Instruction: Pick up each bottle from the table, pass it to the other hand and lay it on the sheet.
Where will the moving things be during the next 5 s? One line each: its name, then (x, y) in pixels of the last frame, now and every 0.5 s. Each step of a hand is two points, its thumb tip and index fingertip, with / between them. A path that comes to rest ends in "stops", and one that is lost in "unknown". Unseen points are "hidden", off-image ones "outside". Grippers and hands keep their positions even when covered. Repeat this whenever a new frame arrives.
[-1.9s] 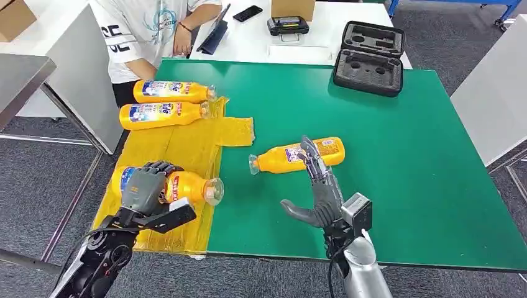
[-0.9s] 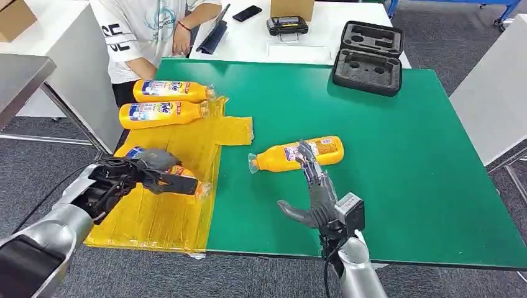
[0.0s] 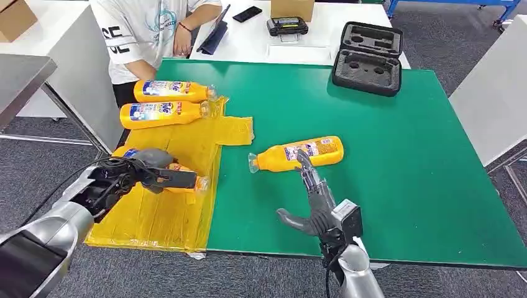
left robot hand: (161, 190)/(175, 161) (162, 189)/(175, 157) (162, 189)/(176, 155) (163, 189)/(183, 151) (164, 192)/(187, 154) (163, 194)/(188, 158) (163, 191)/(189, 155) (177, 197)/(198, 155) (191, 202)/(196, 150) (184, 189)/(165, 136) (173, 175)/(124, 131)
right robot hand: (278, 212)/(300, 151) (278, 212)/(299, 152) (277, 212)/(299, 153) (277, 214)/(300, 155) (279, 214)/(302, 157) (281, 214)/(303, 157) (283, 214)/(305, 158) (286, 215)/(308, 160) (293, 209)/(316, 157) (301, 185)/(319, 137) (309, 147)/(311, 100)

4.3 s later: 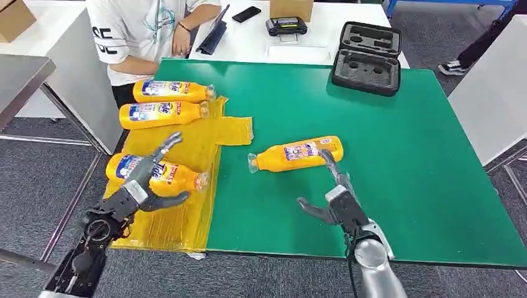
orange detergent bottle: (156, 172) (156, 172) (157, 165) (161, 146) (160, 133) stops
orange detergent bottle: (298, 155) (298, 155) (298, 155) (298, 155) (298, 155) (301, 155) (306, 156) (304, 156) (300, 159) (300, 161) (301, 168)
left robot hand: (188, 194)/(181, 138) (177, 180)/(140, 133) (172, 172)/(114, 130) (178, 175)/(119, 132) (184, 173)/(128, 129) (190, 175)/(137, 130) (192, 174)/(140, 130) (193, 175)/(142, 131) (195, 183)/(147, 136) (197, 190)/(150, 140) (197, 190)/(152, 140)
right robot hand: (298, 200)/(322, 151) (306, 162)/(314, 114) (311, 141)/(306, 95) (311, 155)/(299, 112) (316, 170)/(310, 128) (329, 182)/(327, 138) (333, 184)/(331, 140) (330, 181)/(328, 139) (322, 174)/(317, 134) (320, 170)/(314, 131) (332, 183)/(325, 144)
human hand on the left: outside outside (140, 132)/(132, 148) (146, 130)/(147, 150) (148, 112)/(146, 130) (168, 2)/(175, 15) (183, 54)/(186, 58) (181, 53)/(185, 58) (181, 47)/(185, 54) (196, 44)/(202, 55) (248, 128)/(248, 144)

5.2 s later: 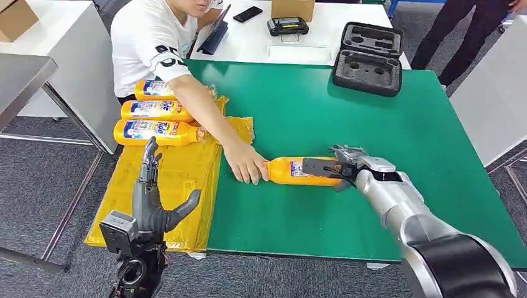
orange detergent bottle: (301, 171) (302, 170) (302, 170) (301, 172) (296, 167) (282, 134) (277, 124) (247, 153) (217, 182) (199, 192) (195, 195)
left robot hand: (198, 190)/(152, 140) (197, 189)/(152, 140) (197, 189)/(152, 140) (198, 190)/(154, 140) (197, 190)/(152, 142) (186, 190)/(141, 146) (186, 192)/(148, 150) (201, 198)/(168, 156) (217, 203)/(189, 161) (218, 205)/(200, 151) (213, 204)/(196, 151)
right robot hand: (337, 189)/(330, 149) (327, 191)/(320, 150) (314, 192)/(306, 151) (312, 191)/(305, 156) (308, 184)/(302, 152) (294, 155)/(290, 120) (283, 149)/(286, 110) (253, 180)/(256, 139) (222, 211)/(225, 169) (210, 223)/(211, 179) (207, 225)/(208, 182)
human hand on the left: (268, 162)/(267, 180) (260, 113)/(264, 126) (174, 26)/(177, 35) (181, 44)/(185, 50) (186, 43)/(191, 48) stops

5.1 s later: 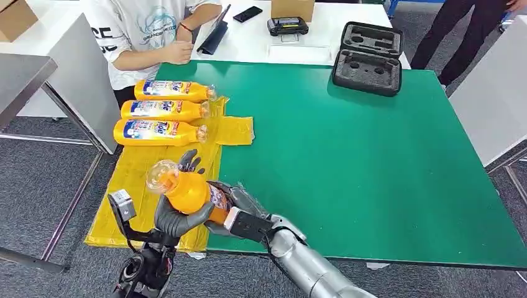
orange detergent bottle: (195, 195) (194, 195) (192, 193) (189, 195) (175, 186) (162, 177) (154, 169) (154, 165) (153, 161) (148, 164) (138, 171)
left robot hand: (212, 204)/(195, 151) (211, 204)/(195, 151) (209, 202)/(199, 166) (207, 203)/(197, 169) (197, 194)/(174, 165) (187, 184)/(151, 161) (180, 178)/(144, 157) (176, 179)/(163, 156) (172, 179)/(181, 155) (165, 185)/(183, 158) (156, 194)/(173, 165)
right robot hand: (207, 225)/(208, 183) (206, 224)/(207, 183) (204, 223)/(207, 182) (202, 225)/(205, 182) (219, 216)/(218, 174) (237, 208)/(231, 167) (256, 200)/(253, 157) (275, 194)/(289, 143) (294, 188)/(325, 130) (301, 185)/(339, 125) (298, 183)/(338, 125)

